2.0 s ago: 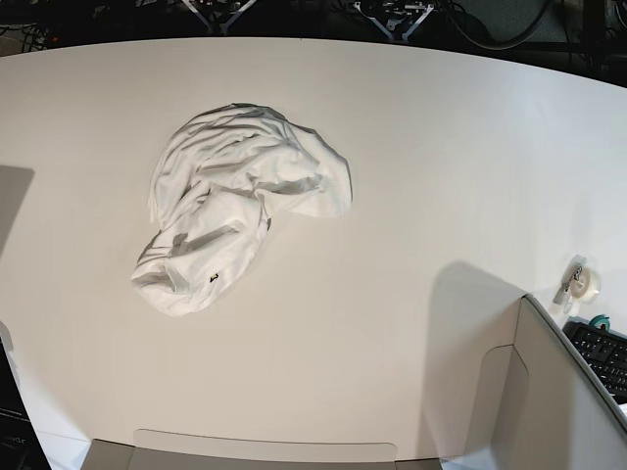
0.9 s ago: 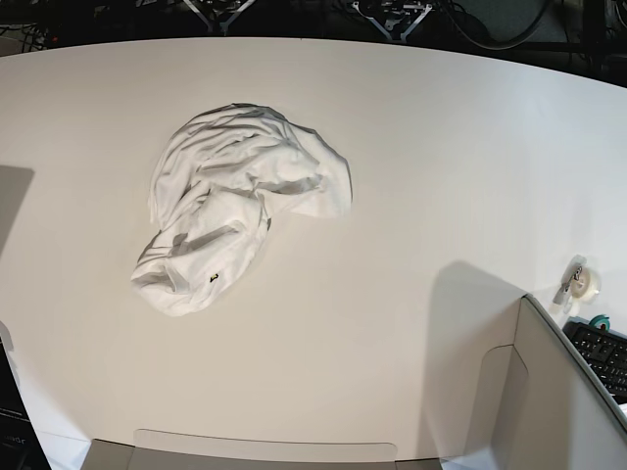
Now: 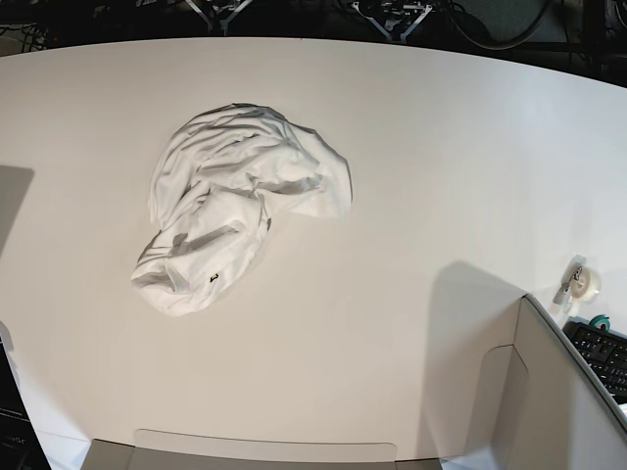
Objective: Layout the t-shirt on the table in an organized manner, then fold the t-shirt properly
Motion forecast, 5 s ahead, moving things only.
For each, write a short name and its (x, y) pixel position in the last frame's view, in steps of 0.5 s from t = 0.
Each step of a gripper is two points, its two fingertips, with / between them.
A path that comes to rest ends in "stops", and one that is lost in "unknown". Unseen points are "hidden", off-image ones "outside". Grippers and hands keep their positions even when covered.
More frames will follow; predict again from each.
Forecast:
robot's left gripper: (379, 12)/(379, 12) (384, 13)/(384, 13) outside (420, 8)/(420, 8) (417, 48)/(416, 48) (372, 96)/(367, 94) (353, 151)/(337, 141) (338, 205)/(324, 191) (318, 196)/(305, 182) (308, 188)/(297, 173) (295, 198)/(284, 183)
robot's right gripper: (230, 3)/(229, 3) outside outside outside (137, 22)/(137, 22) (87, 121)/(86, 121) (81, 205)/(62, 209) (109, 239)/(93, 247) (90, 215)/(75, 223) (95, 200)/(81, 208) (103, 196)/(88, 204)

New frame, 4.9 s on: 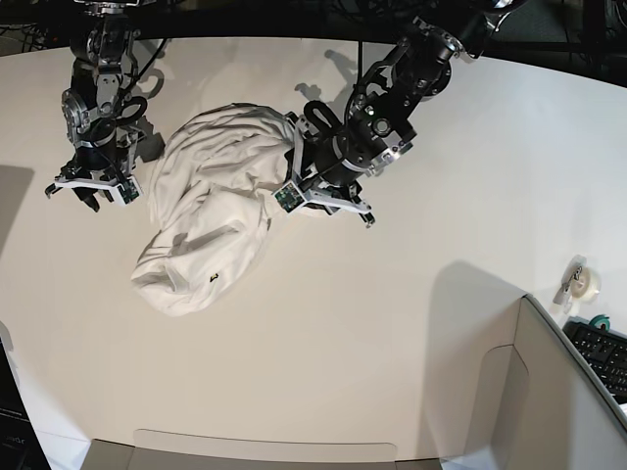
white printed t-shirt: (231, 199) (231, 199) (232, 200) (254, 200) (285, 201) (293, 204) (304, 208) (306, 204) stops
robot's left gripper: (300, 197)/(288, 182) (289, 193)/(278, 179) (281, 208)/(280, 207) (302, 280)/(301, 279) (341, 337)/(340, 336) (418, 311)/(415, 309) (480, 302)/(460, 295) (390, 295)/(369, 281) (290, 299)/(273, 279) (238, 323)/(223, 302) (262, 338)/(246, 319)
robot's right gripper: (104, 195)/(89, 203) (104, 189)/(89, 197) (105, 188)/(91, 196) (113, 182)/(99, 190) (117, 175)/(102, 182) (118, 175)/(103, 183) (128, 181)/(113, 188) (134, 187)/(118, 193) (137, 183)/(121, 189) (142, 180)/(126, 186) (146, 180)/(130, 185)

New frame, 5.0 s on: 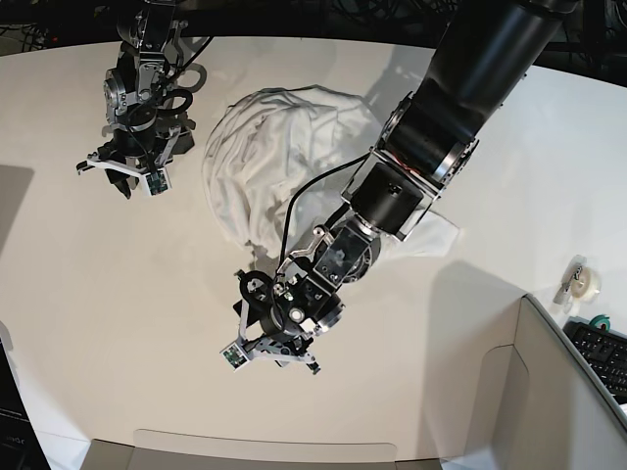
white printed t-shirt: (307, 203) (307, 203) (297, 217) (341, 257) (384, 296) (403, 316) (324, 258) (309, 247) stops
robot's left gripper: (262, 338)/(246, 319) (256, 304)/(252, 299) (228, 399)/(227, 398) outside outside (172, 332)/(171, 330) (152, 242)/(139, 208) (256, 295)/(246, 280) (368, 252)/(360, 245) (381, 215)/(372, 207) (379, 215)/(370, 207)
robot's right gripper: (146, 180)/(130, 185) (147, 179)/(130, 184) (147, 179)/(131, 184) (146, 179)/(130, 185) (149, 182)/(133, 188) (127, 176)/(111, 180) (109, 165)/(93, 167) (56, 183)/(39, 184) (178, 228)/(170, 231) (203, 237)/(182, 247) (214, 226)/(192, 235)

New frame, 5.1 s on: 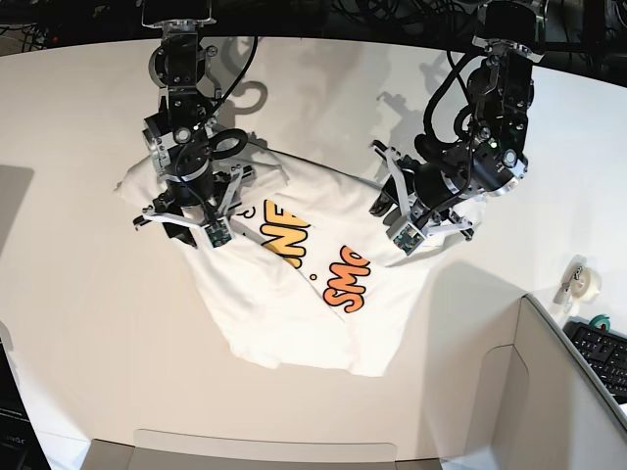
white printed t-shirt: (309, 247) (309, 247) (309, 249) (308, 250) (303, 250) (279, 244) (256, 231) (244, 220) (234, 221) (242, 213) (224, 211)
robot's left gripper: (379, 215)/(370, 206) (379, 211)/(371, 204) (379, 211)/(371, 204) (381, 227)/(372, 219) (380, 212)/(372, 206) (374, 176)/(366, 169) (381, 155)/(373, 149) (382, 141)/(375, 134) (380, 135)/(373, 127) (386, 130)/(379, 122) (395, 145)/(387, 135)
robot's right gripper: (218, 228)/(196, 237) (220, 207)/(200, 219) (220, 220)/(200, 232) (223, 228)/(204, 239) (215, 236)/(214, 237) (95, 280)/(93, 280) (65, 258)/(63, 258) (38, 250)/(36, 250) (21, 274)/(1, 275) (42, 257)/(19, 261) (45, 239)/(44, 239)

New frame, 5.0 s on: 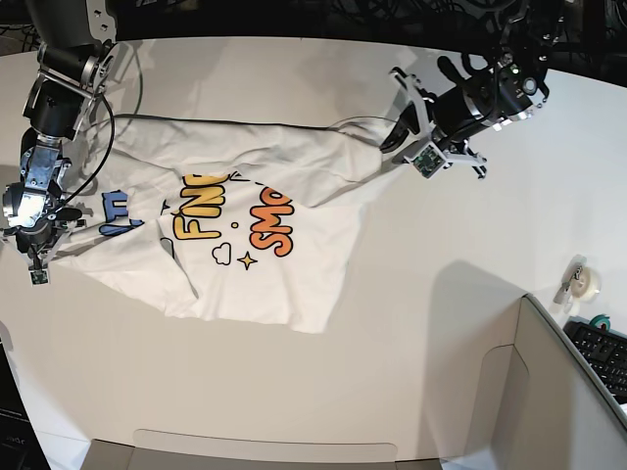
robot's left gripper: (395, 145)/(387, 135) (298, 121)/(291, 109) (319, 165)/(311, 155) (325, 146)/(317, 136) (358, 161)/(350, 152) (361, 155)/(352, 146) (299, 189)/(290, 178) (221, 168)/(214, 155) (209, 214)/(202, 203) (212, 216)/(206, 205) (215, 202)/(209, 191)
robot's right gripper: (45, 239)/(44, 239) (74, 251)/(72, 251) (80, 263)/(66, 264) (48, 294)/(9, 292) (97, 183)/(59, 205) (131, 166)/(96, 193) (35, 194)/outside (58, 250)/(22, 246) (53, 168)/(14, 173) (72, 123)/(32, 140) (102, 209)/(61, 214)

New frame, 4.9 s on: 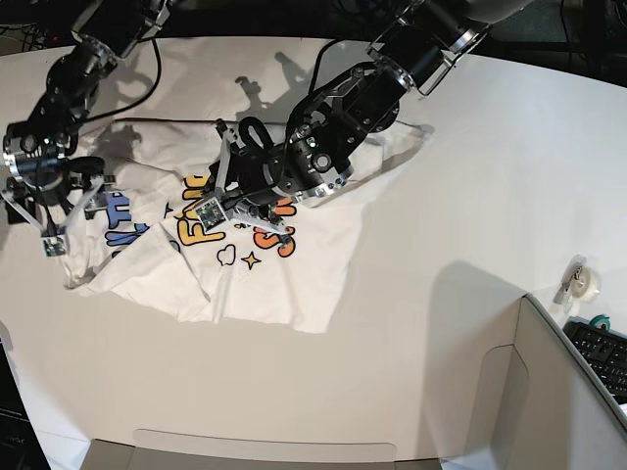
white printed t-shirt: (219, 212) (214, 200) (209, 195) stops
robot's left gripper: (215, 203)/(209, 192) (233, 200)/(227, 189) (226, 221)/(220, 210) (214, 205)/(208, 194) (223, 198)/(217, 187) (238, 192)/(231, 181) (247, 192)/(241, 181) (251, 192)/(245, 181) (252, 192)/(246, 181) (254, 189)/(248, 179) (260, 187)/(254, 176)
robot's right gripper: (86, 205)/(43, 209) (127, 175)/(87, 181) (115, 149)/(73, 160) (55, 104)/(20, 90) (66, 109)/(43, 87) (65, 147)/(53, 129) (74, 130)/(75, 113) (47, 124)/(52, 109) (14, 122)/(15, 90) outside/(16, 120) (41, 153)/(60, 117)

